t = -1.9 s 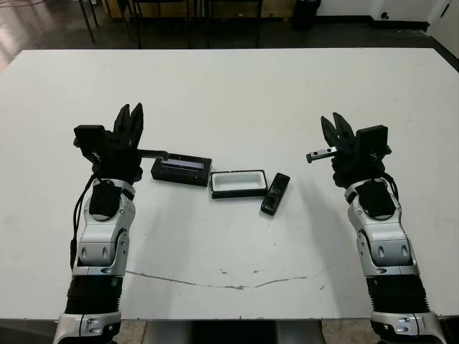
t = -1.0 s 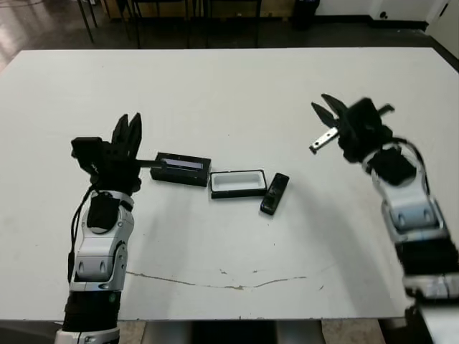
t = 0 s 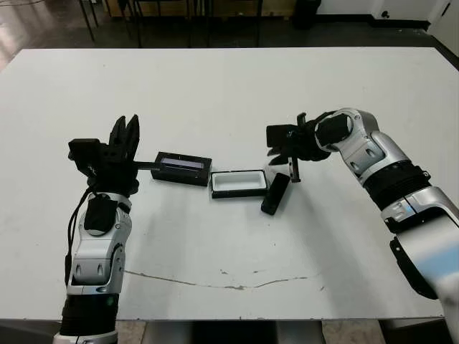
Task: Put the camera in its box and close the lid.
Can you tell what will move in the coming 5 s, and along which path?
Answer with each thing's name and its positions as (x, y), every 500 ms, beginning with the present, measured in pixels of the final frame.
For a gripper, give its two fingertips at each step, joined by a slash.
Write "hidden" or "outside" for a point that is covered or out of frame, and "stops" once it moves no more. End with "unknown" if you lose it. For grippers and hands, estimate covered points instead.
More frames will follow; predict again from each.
slim black camera: (275, 193) (275, 193) (278, 198) (282, 204) stops
right gripper: (268, 164)/(267, 155) (272, 173)/(270, 165) (277, 179)/(275, 171) (288, 190)/(285, 181) (289, 198)/(286, 188) (296, 200)/(293, 191) (301, 184)/(299, 175) (306, 169)/(305, 160) (306, 180)/(304, 159) (303, 210)/(297, 169) (296, 215)/(293, 188)

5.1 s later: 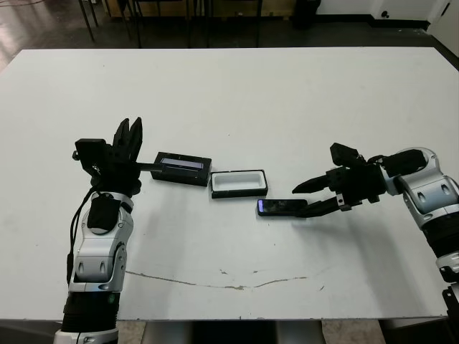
slim black camera: (283, 208) (283, 209) (283, 209) (284, 209) (289, 209) (277, 223) (265, 235) stops
right gripper: (295, 215)/(292, 192) (293, 217)/(288, 198) (293, 216)/(288, 198) (294, 216)/(290, 197) (300, 215)/(296, 197) (297, 184)/(294, 172) (288, 160)/(287, 151) (280, 160)/(280, 151) (276, 171)/(277, 161) (262, 195)/(267, 181) (249, 221)/(252, 207)

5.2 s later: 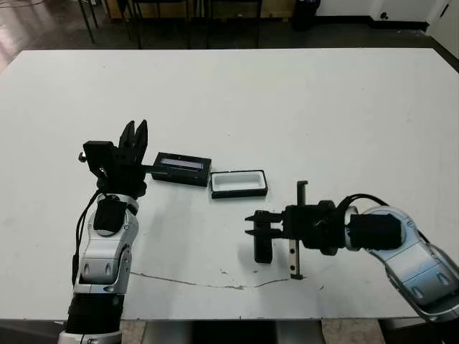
slim black camera: (263, 236) (264, 236) (264, 235) (265, 232) (266, 226) (268, 219) stops
right gripper: (245, 231)/(245, 219) (249, 240)/(248, 228) (253, 249)/(252, 237) (263, 249)/(261, 237) (281, 236)/(279, 224) (299, 223)/(297, 211) (314, 174)/(316, 163) (304, 199)/(302, 167) (294, 219)/(290, 170) (291, 233)/(283, 183) (289, 239)/(281, 193)

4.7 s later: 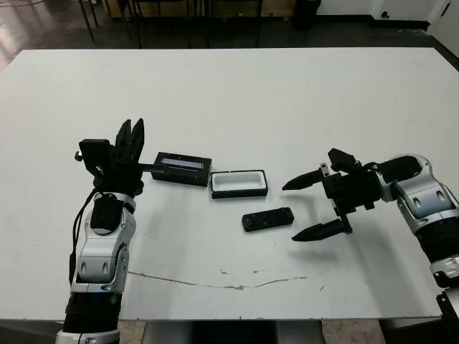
slim black camera: (268, 219) (268, 219) (266, 218) (274, 220) (277, 197) (268, 152) (265, 146) (262, 153) (259, 164) (257, 173) (255, 174)
right gripper: (291, 239)/(282, 188) (287, 239)/(280, 196) (279, 226)/(276, 204) (288, 227)/(286, 210) (294, 198)/(290, 181) (286, 154)/(283, 136) (281, 148)/(279, 130) (277, 154)/(275, 136) (274, 164)/(272, 147) (272, 172)/(269, 156) (270, 175)/(267, 158)

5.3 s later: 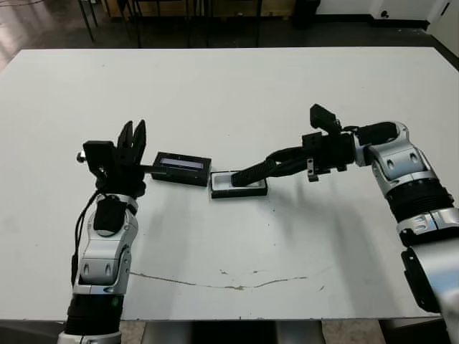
slim black camera: (254, 173) (247, 173) (241, 178) (237, 181) stops
right gripper: (269, 175)/(266, 158) (263, 175)/(260, 158) (256, 182)/(254, 165) (252, 180)/(255, 159) (250, 166)/(266, 131) (248, 151)/(277, 104) (247, 159)/(263, 131) (249, 171)/(252, 160) (254, 178)/(256, 167) (262, 163)/(266, 153) (260, 156)/(264, 147)

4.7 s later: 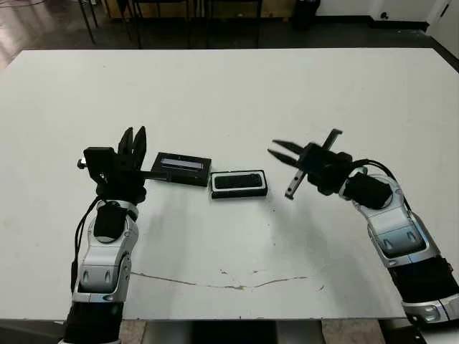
left gripper: (131, 128)/(144, 126) (131, 128)/(144, 127) (131, 130)/(143, 129) (131, 130)/(144, 129) (125, 106)/(139, 108) (118, 77)/(132, 81) (152, 102)/(157, 107) (169, 109)/(173, 117) (167, 122)/(170, 132) (161, 138)/(163, 149) (157, 157)/(157, 167)
right gripper: (268, 149)/(272, 140) (254, 160)/(259, 152) (251, 173)/(254, 165) (252, 177)/(254, 169) (280, 147)/(285, 141) (315, 109)/(323, 105) (313, 117)/(322, 113) (313, 131)/(321, 127) (313, 139)/(321, 135) (312, 144)/(320, 140) (311, 149)/(319, 145)

